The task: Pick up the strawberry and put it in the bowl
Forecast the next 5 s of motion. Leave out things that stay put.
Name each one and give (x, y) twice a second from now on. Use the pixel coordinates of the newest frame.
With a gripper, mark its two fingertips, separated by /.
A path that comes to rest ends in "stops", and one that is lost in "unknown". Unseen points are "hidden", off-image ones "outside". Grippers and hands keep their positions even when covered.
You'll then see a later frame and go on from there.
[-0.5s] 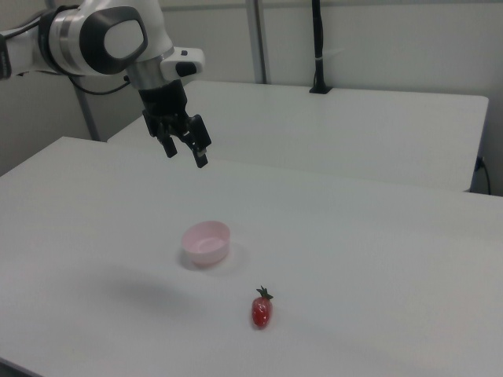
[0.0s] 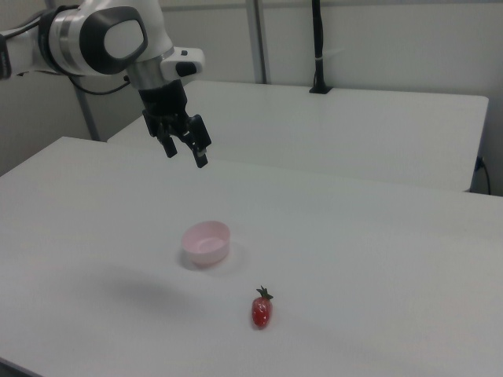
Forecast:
red strawberry: (262, 309) (262, 309) (262, 309) (262, 309) (262, 309) (262, 309) (257, 297) (244, 268) (232, 258) (219, 248) (212, 243)
gripper: (202, 165)/(174, 156) (202, 165)/(174, 156) (218, 175)/(182, 171) (255, 232)/(218, 232) (280, 284)/(242, 284) (281, 311)/(244, 309) (275, 315)/(258, 312) (258, 279)/(243, 275) (214, 226)/(201, 223) (220, 237)/(207, 231) (225, 226)/(203, 214)

